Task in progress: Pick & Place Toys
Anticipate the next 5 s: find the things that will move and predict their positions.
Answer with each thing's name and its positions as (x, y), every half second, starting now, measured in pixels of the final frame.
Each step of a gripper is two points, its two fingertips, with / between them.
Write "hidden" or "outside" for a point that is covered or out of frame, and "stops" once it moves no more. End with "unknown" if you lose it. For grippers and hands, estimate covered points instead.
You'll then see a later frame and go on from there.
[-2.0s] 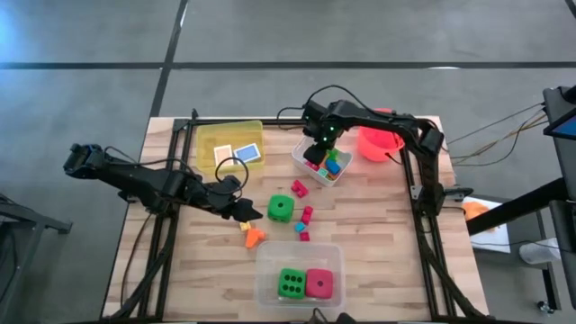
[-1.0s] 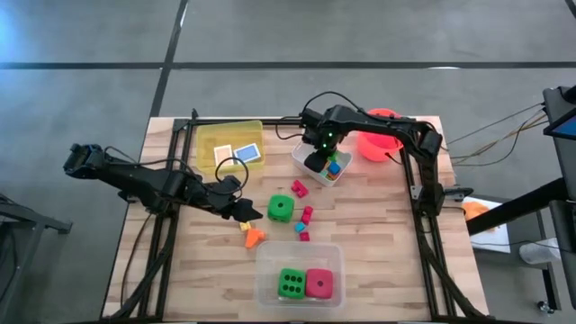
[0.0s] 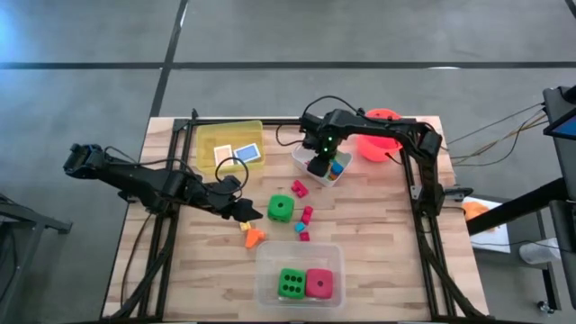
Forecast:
teal block: hidden hidden hidden hidden (242, 217) (242, 217) (242, 216) (242, 215) (246, 210) (255, 203) (263, 195)
robot's left gripper: (247, 213)/(261, 217) (247, 212)/(262, 215) (249, 205)/(262, 212) (256, 201)/(266, 213) (251, 205)/(264, 209) (223, 212)/(245, 212) (224, 219)/(246, 220) (226, 218)/(247, 220) (234, 215)/(245, 216) (237, 216)/(243, 217) (250, 206)/(255, 207)
robot's right gripper: (319, 169)/(322, 164) (315, 168)/(318, 163) (314, 172)/(320, 162) (313, 171)/(318, 161) (315, 169)/(321, 158) (323, 183)/(330, 171) (325, 194)/(331, 181) (326, 195)/(331, 181) (326, 196)/(331, 182) (327, 203)/(331, 188) (316, 213)/(318, 197)

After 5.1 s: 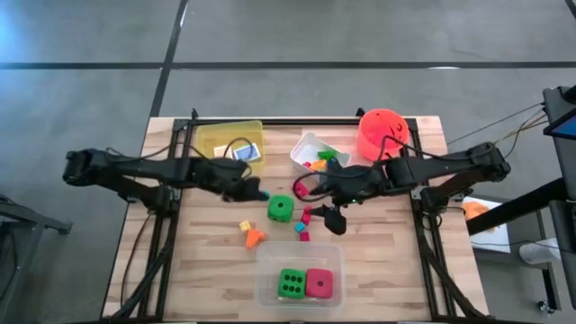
teal block: (265, 193) (287, 180) (305, 184) (307, 184) (307, 184) (307, 185) hidden hidden hidden hidden hidden
robot's left gripper: (261, 200)/(265, 200) (289, 183)/(289, 182) (308, 190)/(307, 189) (309, 190)/(309, 189) (310, 189)/(309, 188) (310, 191)/(308, 188) (296, 189)/(299, 187) (241, 193)/(258, 197) (220, 205)/(240, 211) (228, 211)/(246, 219) (228, 214)/(248, 220)
robot's right gripper: (308, 213)/(310, 197) (297, 194)/(303, 175) (297, 193)/(302, 173) (299, 191)/(302, 177) (299, 190)/(301, 180) (299, 192)/(301, 182) (312, 182)/(315, 173) (317, 160)/(321, 154) (322, 163)/(326, 159) stops

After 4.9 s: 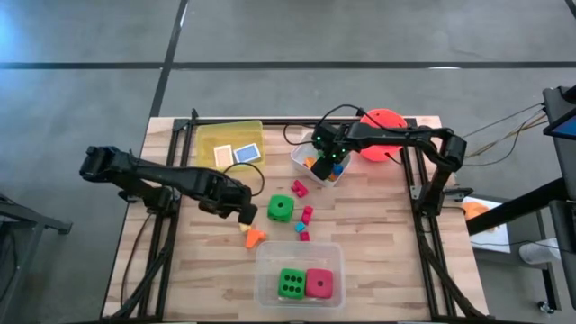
robot's left gripper: (228, 214)/(247, 220) (229, 215)/(250, 219) (229, 215)/(249, 219) (228, 215)/(249, 219) (229, 215)/(250, 219) (229, 215)/(250, 219) (229, 217)/(249, 222) (229, 216)/(250, 218) (230, 226)/(251, 227) (228, 229)/(249, 228) (233, 228)/(245, 229)
robot's right gripper: (322, 167)/(326, 162) (320, 167)/(324, 162) (319, 173)/(322, 168) (317, 174)/(321, 168) (315, 180)/(321, 170) (314, 179)/(322, 168) (312, 172)/(321, 161) (312, 170)/(322, 158) (315, 169)/(325, 157) (317, 178)/(325, 164) (317, 188)/(325, 173)

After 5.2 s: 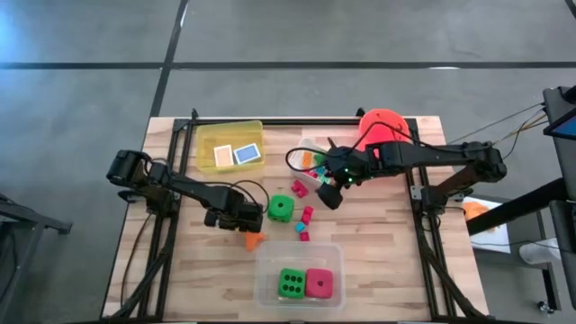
yellow block: hidden hidden hidden hidden hidden (301, 179) (303, 179) (305, 179) (305, 170) (323, 150) hidden
robot's left gripper: (235, 228)/(242, 229) (232, 224)/(239, 225) (259, 212)/(264, 212) (285, 198)/(286, 198) (294, 185)/(292, 185) (309, 181)/(308, 181) (312, 181)/(310, 180) (313, 181)/(309, 179) (313, 178)/(311, 176) (292, 171)/(297, 172) (256, 182)/(270, 188)
robot's right gripper: (316, 192)/(325, 178) (317, 203)/(324, 188) (314, 201)/(320, 180) (306, 196)/(313, 175) (298, 201)/(303, 176) (298, 191)/(305, 166) (299, 184)/(304, 168) (300, 183)/(303, 173) (300, 181)/(302, 171) (317, 157)/(320, 149) (324, 169)/(327, 163)

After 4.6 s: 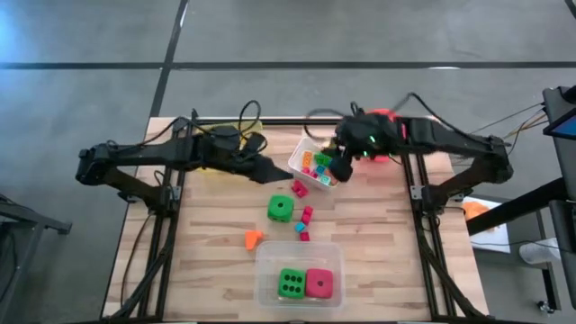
yellow block: (328, 145) hidden hidden hidden (320, 171) stops
robot's left gripper: (286, 173)/(293, 175) (252, 184)/(267, 189) (246, 188)/(262, 194) (246, 189)/(263, 195) (246, 190)/(262, 198) (241, 199)/(252, 215) (229, 228)/(247, 233) (234, 240)/(253, 240) (242, 240)/(261, 242) (240, 238)/(253, 239) (240, 238)/(248, 239)
robot's right gripper: (322, 152)/(325, 145) (323, 172)/(326, 167) (326, 179)/(328, 173) (324, 179)/(326, 173) (322, 179)/(324, 172) (320, 182)/(325, 167) (321, 186)/(328, 171) (320, 194)/(327, 179) (320, 194)/(328, 179) (320, 198)/(327, 183) (320, 199)/(327, 184)

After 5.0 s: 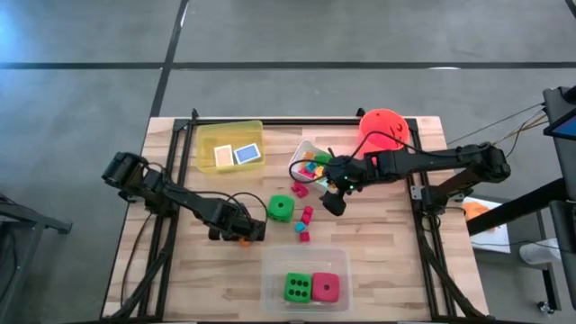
large orange block: (245, 238) (247, 227) (271, 189) (273, 182) (273, 180) (272, 180) (274, 175) (282, 172) stops
robot's left gripper: (240, 238)/(248, 239) (244, 228)/(252, 228) (275, 195)/(276, 194) (280, 181)/(279, 182) (280, 182)/(278, 184) (280, 181)/(277, 184) (281, 174)/(279, 177) (288, 171)/(287, 174) stops
robot's right gripper: (320, 199)/(327, 184) (314, 204)/(318, 187) (297, 200)/(297, 182) (291, 185)/(295, 177) (275, 179)/(280, 170) (273, 170)/(280, 164) (273, 167)/(280, 163) (273, 169)/(279, 164) stops

